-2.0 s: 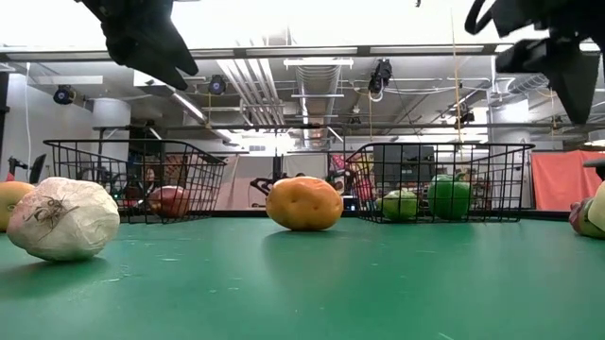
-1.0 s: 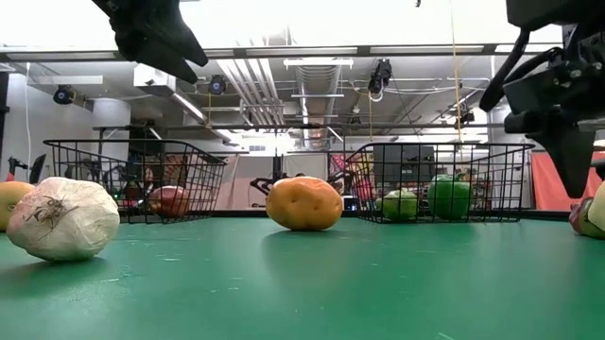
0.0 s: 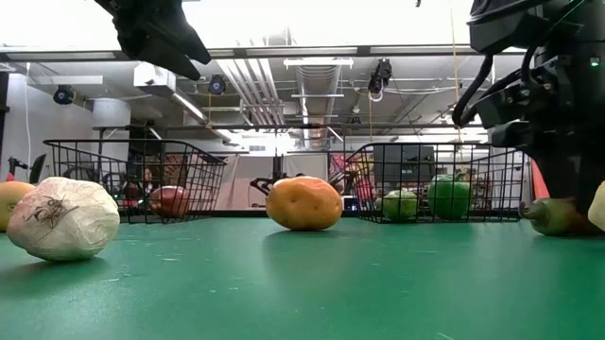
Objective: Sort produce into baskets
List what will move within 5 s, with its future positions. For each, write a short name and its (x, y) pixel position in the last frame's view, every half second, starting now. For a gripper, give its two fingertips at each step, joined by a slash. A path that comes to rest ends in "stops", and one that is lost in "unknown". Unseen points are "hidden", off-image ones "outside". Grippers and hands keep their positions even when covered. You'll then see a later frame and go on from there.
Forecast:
red and green chili pepper: (569, 217) (503, 133) (440, 114) (390, 107) (395, 146) (394, 163) (404, 170) (415, 176) (418, 201) (419, 208) (419, 209)
green bell pepper: (449, 197) (449, 197) (449, 197) (449, 197) (449, 197) (450, 197) (453, 197) (466, 198) (470, 199) stops
robot's left gripper: (199, 76)/(208, 61) (200, 76)/(208, 61) (201, 74)/(210, 60) (201, 74)/(210, 60) (201, 74)/(210, 60) (201, 74)/(211, 60) (201, 74)/(211, 61) (201, 74)/(211, 61) (201, 74)/(211, 61) (216, 70)/(222, 52) (297, 42)/(297, 22)
robot's right gripper: (585, 215)/(568, 213) (491, 123)/(480, 128) (369, 49)/(368, 50) (385, 100)/(385, 100) (387, 137)/(387, 137) (388, 159)/(389, 158) (398, 163)/(399, 162) (409, 170)/(409, 167) (410, 180)/(411, 176) (415, 145)/(419, 145) (480, 84)/(480, 99)

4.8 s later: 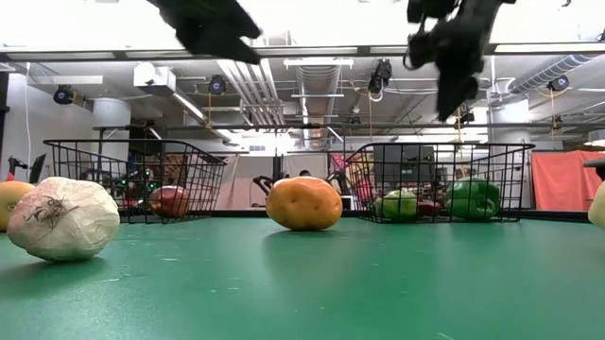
robot's left gripper: (259, 59)/(258, 35) (393, 13)/(396, 11) (524, 80)/(534, 92) (580, 100)/(603, 119) outside outside outside outside outside outside outside
robot's right gripper: (437, 112)/(439, 120) (540, 33)/(536, 58) (545, 17)/(542, 44) (539, 21)/(536, 48) (538, 25)/(535, 51) (533, 27)/(532, 52) (533, 27)/(531, 53) (533, 27)/(531, 53) (533, 27)/(531, 53) (533, 27)/(531, 53) (565, 29)/(567, 55)

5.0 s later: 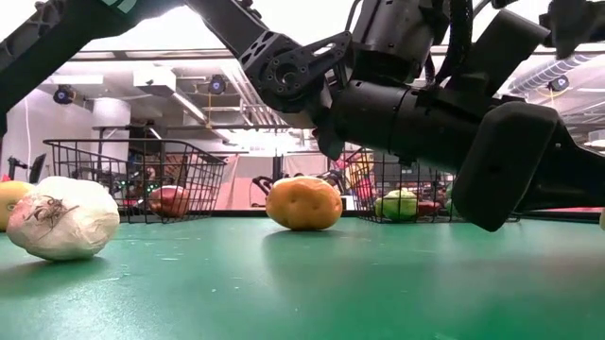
pale yellow lemon: (603, 215) (603, 215) (603, 215) (603, 208) (602, 204) (602, 196) (602, 205) (602, 207) (595, 208) (589, 210) (587, 211)
robot's left gripper: outside outside outside outside (594, 215)/outside outside (578, 173)/(586, 195) outside outside outside outside
robot's right gripper: (565, 29)/(567, 55) outside outside outside outside outside outside outside outside outside outside

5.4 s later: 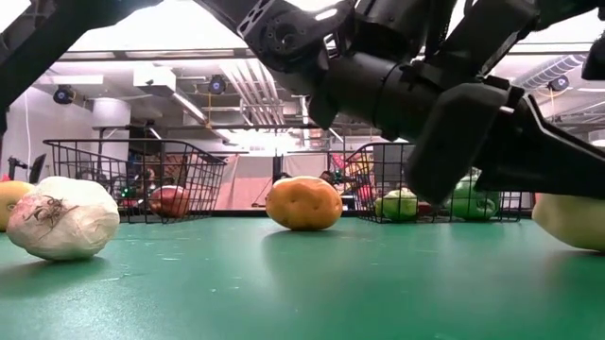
pale yellow lemon: (587, 211) (528, 191) (446, 155) (345, 106) (230, 75) (148, 105) (122, 149) (125, 168) (125, 195) (129, 203) (131, 203)
robot's left gripper: outside (565, 159)/(562, 167) (498, 149)/(485, 153) (362, 91)/(342, 86) (227, 47)/(223, 45) (150, 103)/(156, 102) (128, 159)/(131, 161) (136, 169)/(139, 171) (139, 164)/(145, 168) (169, 100)/(179, 96) (160, 27)/(162, 2)
robot's right gripper: outside outside (600, 60)/(598, 65) outside/(603, 58) outside/(603, 56) (563, 67)/(561, 71) (532, 79)/(531, 83) (532, 79)/(531, 83) (531, 80)/(529, 83) (495, 84)/(494, 86) (515, 85)/(514, 92)

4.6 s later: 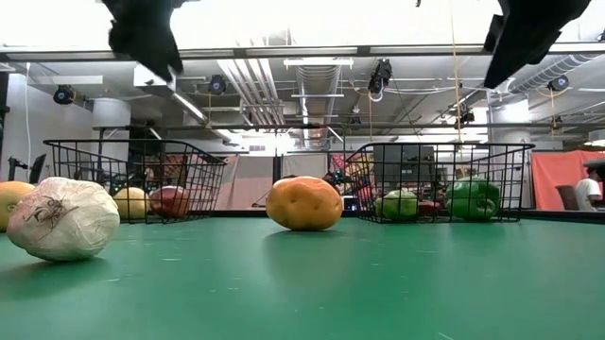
round red pomegranate: hidden hidden hidden hidden hidden hidden hidden (602, 111) (418, 56) (271, 56) (220, 68)
robot's left gripper: (173, 83)/(182, 75) (158, 21)/outside (164, 26)/(164, 4) (164, 26)/(165, 5) (165, 26)/(166, 7) (165, 26)/(166, 6) (165, 27)/(166, 7) (166, 28)/(169, 9) (187, 24)/(182, 9) (190, 31)/(186, 15) (196, 46)/(189, 39)
robot's right gripper: (486, 85)/(485, 87) (542, 82)/(540, 93) outside outside outside outside outside outside (391, 9)/(399, 71) (239, 12)/(249, 50) (204, 52)/(219, 74)

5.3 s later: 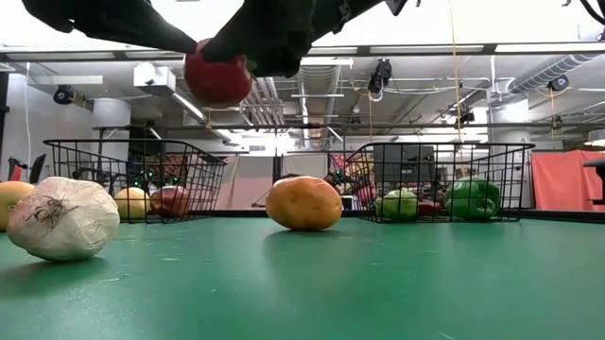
round red pomegranate: (218, 74) (221, 75) (223, 76) (222, 74) (221, 73) (206, 39) (142, 99) (152, 130) (157, 153) (151, 171) (154, 178)
robot's left gripper: (195, 46)/(193, 46) (201, 64)/(198, 64) (215, 78)/(221, 85) (220, 73)/(224, 77) (221, 72)/(223, 75) (207, 37)/(210, 41) (143, 92)/(149, 100) (156, 129)/(160, 128) (154, 151)/(165, 154) (149, 173)/(160, 175) (151, 178)/(163, 180)
robot's right gripper: (207, 57)/(220, 76) (209, 60)/(222, 78) (210, 61)/(223, 79) (208, 54)/(219, 77) (214, 43)/(226, 73) outside/(272, 24) (286, 12)/(286, 47) (288, 19)/(290, 54) (290, 26)/(293, 62) stops

